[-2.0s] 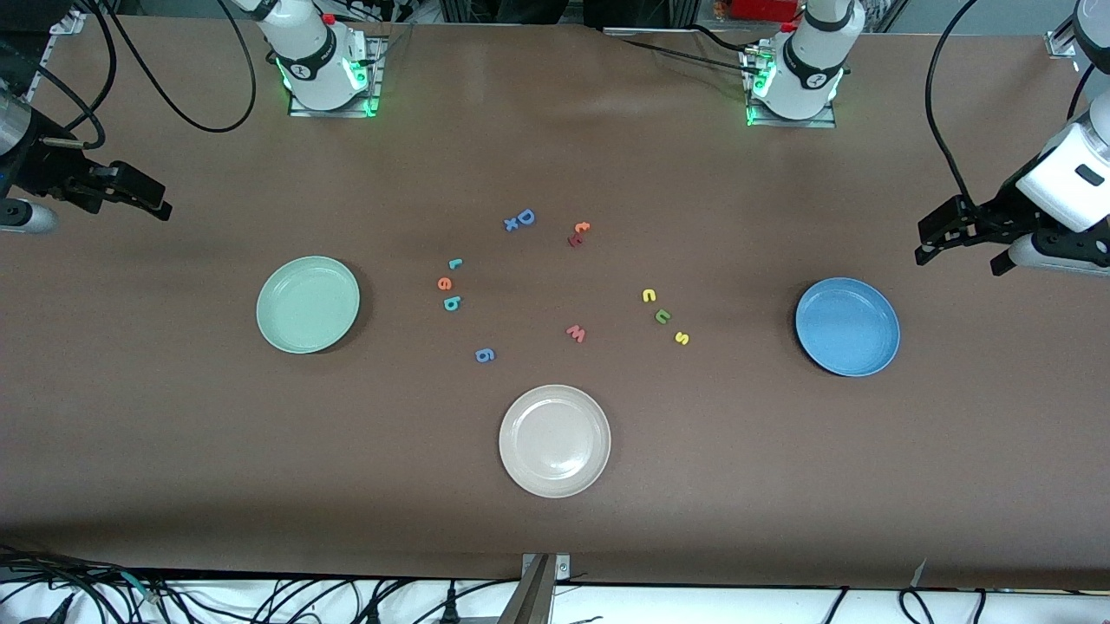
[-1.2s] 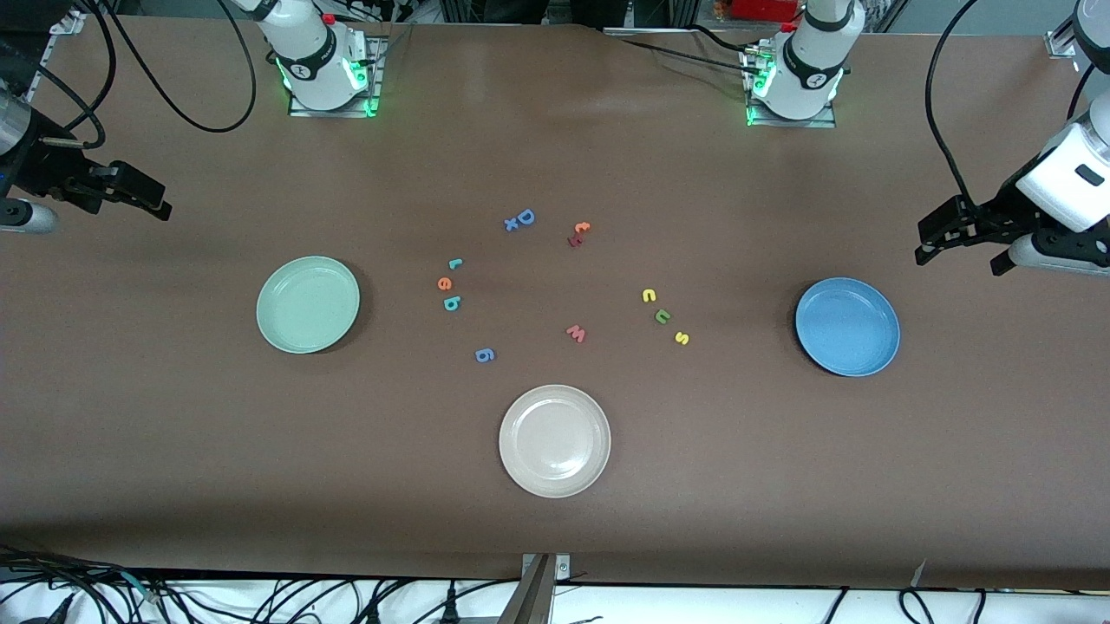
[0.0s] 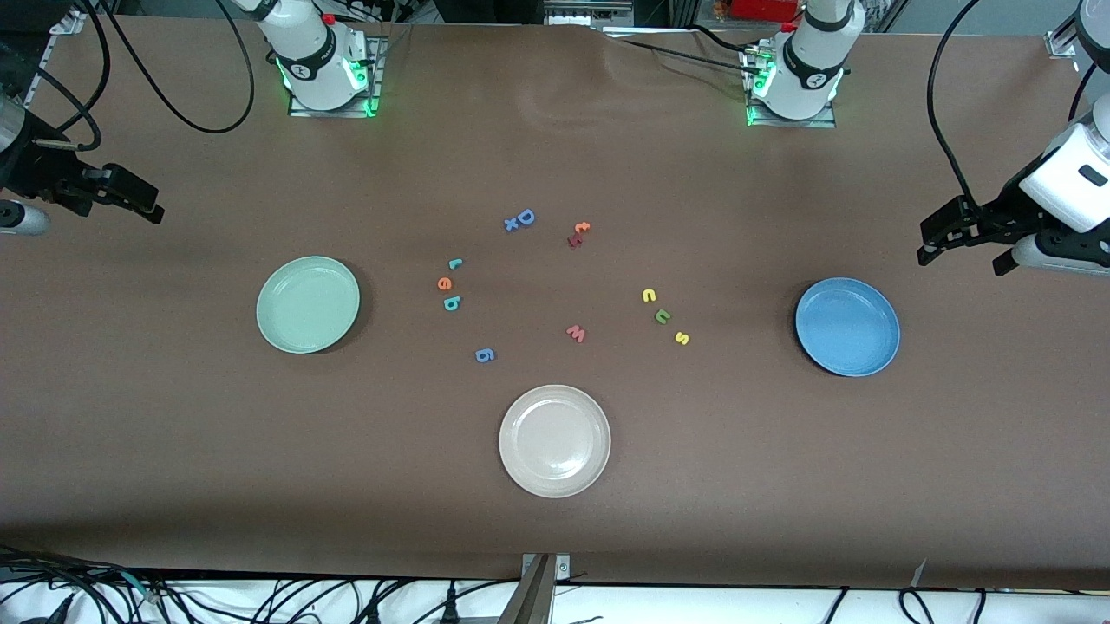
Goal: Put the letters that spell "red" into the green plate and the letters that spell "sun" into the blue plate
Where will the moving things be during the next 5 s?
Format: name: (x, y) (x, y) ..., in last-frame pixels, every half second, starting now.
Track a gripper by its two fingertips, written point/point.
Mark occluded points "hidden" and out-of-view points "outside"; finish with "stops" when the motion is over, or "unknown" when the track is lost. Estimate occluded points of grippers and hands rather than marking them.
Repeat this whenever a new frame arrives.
robot's right gripper: (93, 211)/(158, 217) (74, 192)/(142, 199) (74, 187)/(142, 194) (78, 181)/(146, 189) (80, 178)/(148, 185) (81, 177)/(149, 184) (83, 174)/(150, 181) (84, 175)/(151, 182) (84, 175)/(152, 182) (87, 179)/(154, 186) (97, 182)/(163, 188)

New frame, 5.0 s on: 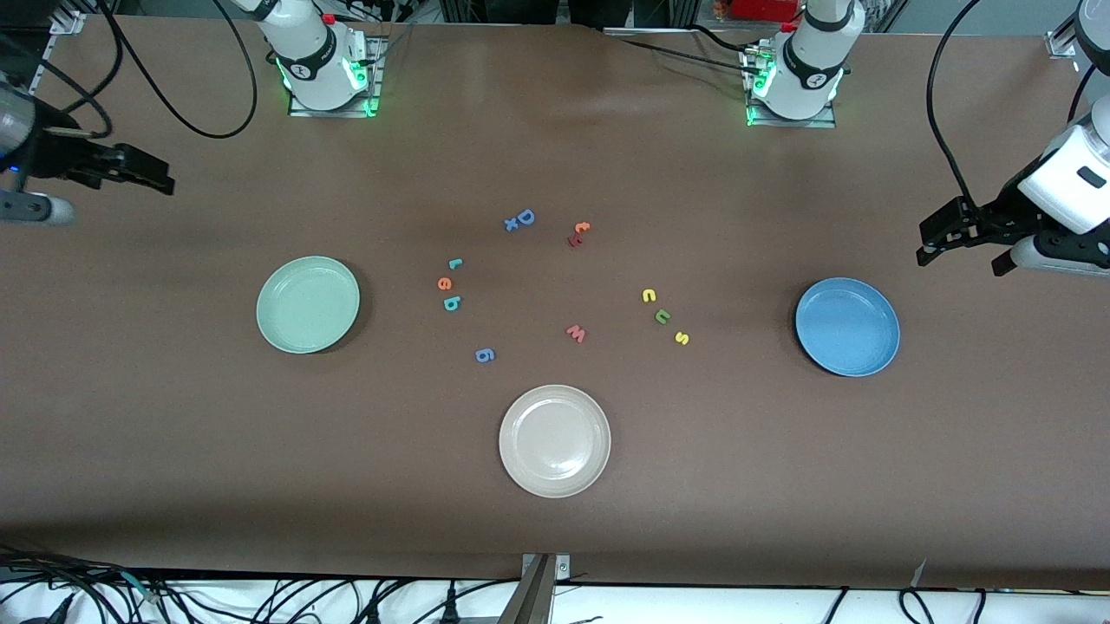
robot's left gripper: (921, 259)/(989, 269) (909, 257)/(975, 266) (881, 253)/(944, 263) (793, 272)/(850, 279) (717, 305)/(768, 315) (676, 317)/(720, 328) (673, 322)/(713, 337) (667, 327)/(702, 341) (669, 329)/(698, 340) stops
robot's right gripper: (103, 183)/(169, 189) (173, 206)/(237, 211) (261, 248)/(318, 261) (368, 290)/(412, 311) (424, 297)/(459, 323) (429, 298)/(455, 319) (438, 300)/(456, 314) (442, 297)/(460, 311) (443, 298)/(460, 310) (446, 300)/(457, 308) (421, 299)/(434, 307)

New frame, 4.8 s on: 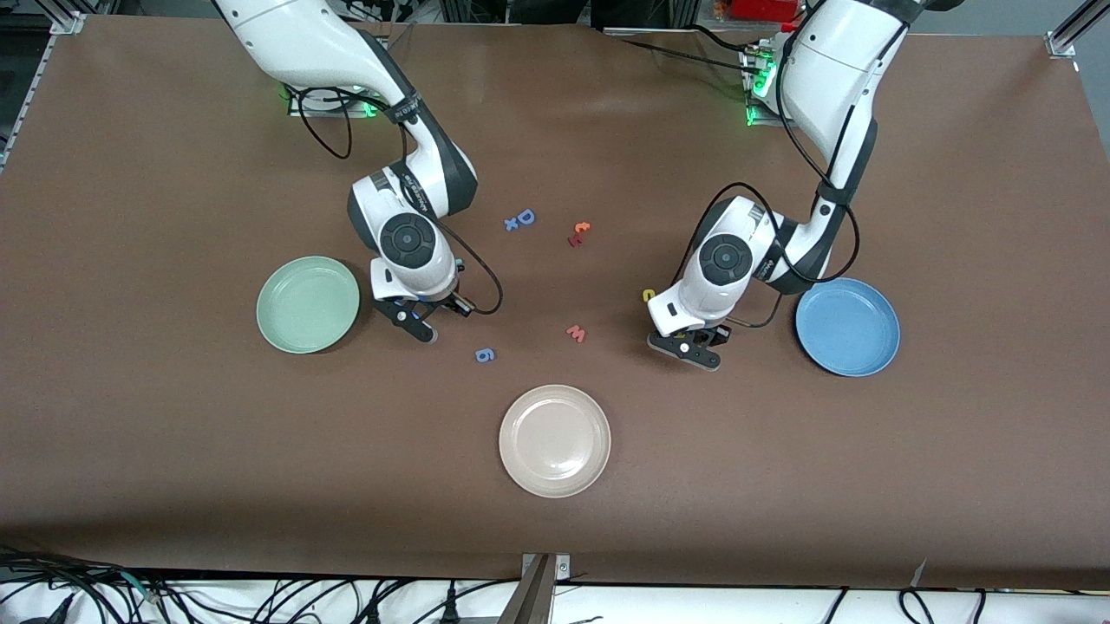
robot's left gripper: (673, 332)/(693, 340) (678, 335)/(692, 340) (684, 342)/(697, 347) (722, 348)/(736, 352) (802, 325)/(816, 330) (830, 318)/(843, 322) (823, 327)/(847, 334) (783, 316)/(828, 335) (698, 307)/(745, 305) (663, 326)/(700, 301) (657, 333)/(691, 308)
robot's right gripper: (441, 297)/(453, 305) (369, 310)/(382, 317) (312, 307)/(326, 312) (291, 306)/(311, 313) (291, 293)/(333, 310) (379, 276)/(416, 300) (424, 274)/(452, 290) (430, 276)/(452, 289) (432, 280)/(451, 291) (438, 283)/(449, 289) (409, 289)/(421, 296)

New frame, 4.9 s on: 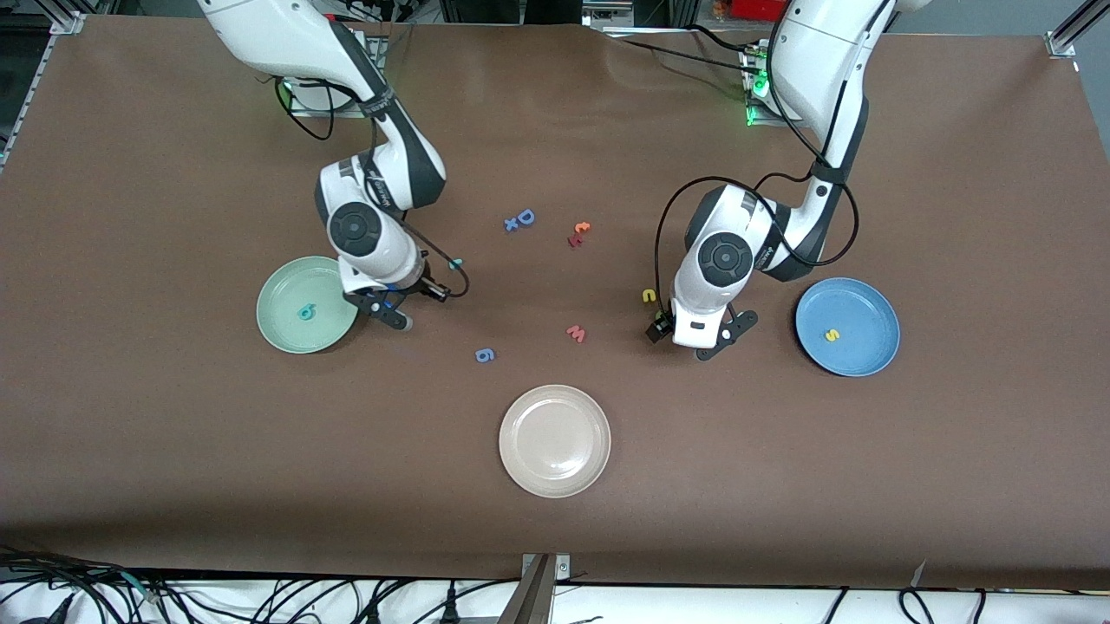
robot's left gripper: (658, 332)/(692, 306) (653, 333)/(684, 310) (652, 332)/(681, 310) (647, 328)/(675, 308) (654, 324)/(664, 317) (667, 329)/(677, 323) (757, 340)/(771, 339) (815, 338)/(828, 343) (851, 327)/(863, 333) (851, 321)/(865, 327) (833, 321)/(873, 340)
robot's right gripper: (423, 287)/(435, 294) (343, 295)/(356, 299) (316, 293)/(330, 297) (311, 292)/(338, 298) (342, 270)/(386, 287) (407, 255)/(440, 280) (434, 249)/(457, 271) (439, 255)/(457, 273) (443, 257)/(457, 273) (446, 257)/(460, 272) (452, 262)/(458, 268)

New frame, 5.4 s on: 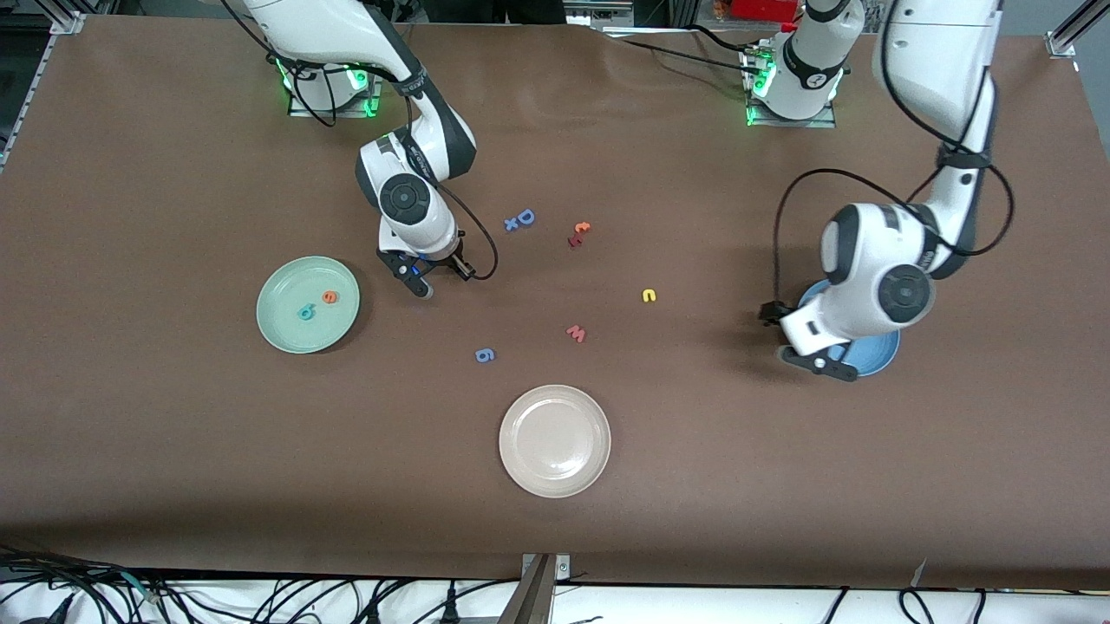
robot's left gripper: (768, 321)/(812, 335) (699, 306)/(744, 311) (650, 290)/(695, 287) (638, 294)/(680, 291) (634, 299)/(673, 292) (631, 300)/(667, 291) (639, 298)/(653, 295) (645, 299)/(657, 297) (732, 322)/(745, 323) (819, 330)/(832, 334) (826, 318)/(842, 325)
robot's right gripper: (453, 262)/(458, 268) (427, 261)/(434, 265) (327, 282)/(335, 285) (290, 283)/(298, 285) (279, 282)/(305, 288) (258, 278)/(307, 288) (216, 259)/(275, 267) (167, 233)/(233, 242) (146, 238)/(218, 247) (129, 236)/(199, 244) (108, 212)/(174, 220)

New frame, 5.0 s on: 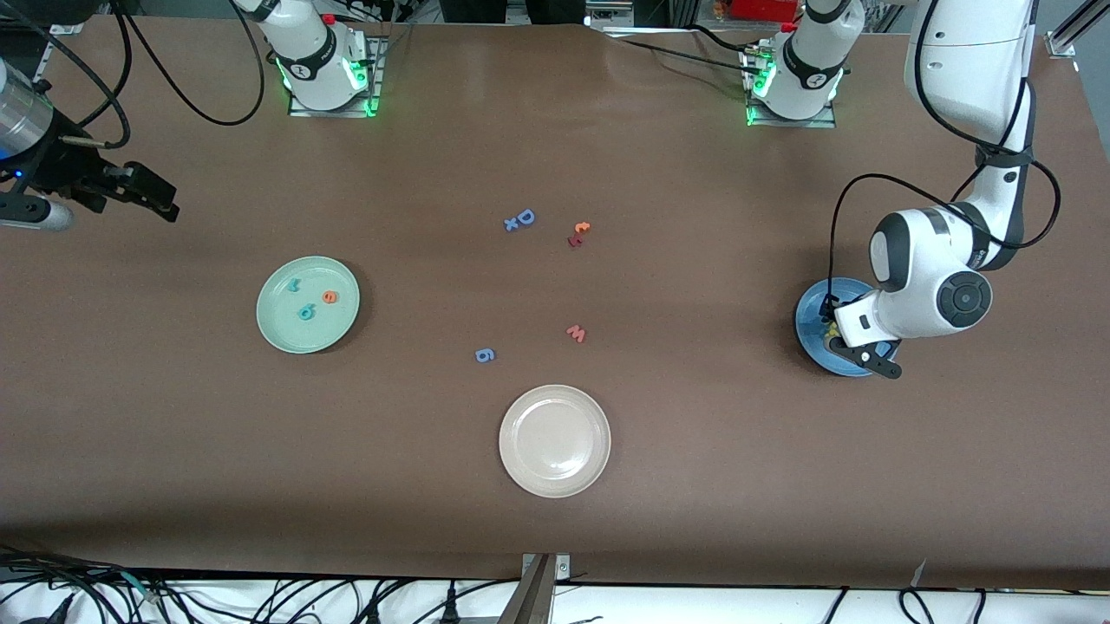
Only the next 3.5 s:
robot's left gripper: (825, 317)/(843, 326) (831, 317)/(877, 341) (871, 293)/(929, 315) (897, 290)/(964, 305) (906, 292)/(975, 305) (905, 277)/(976, 284) (905, 265)/(969, 262) (907, 271)/(968, 266)

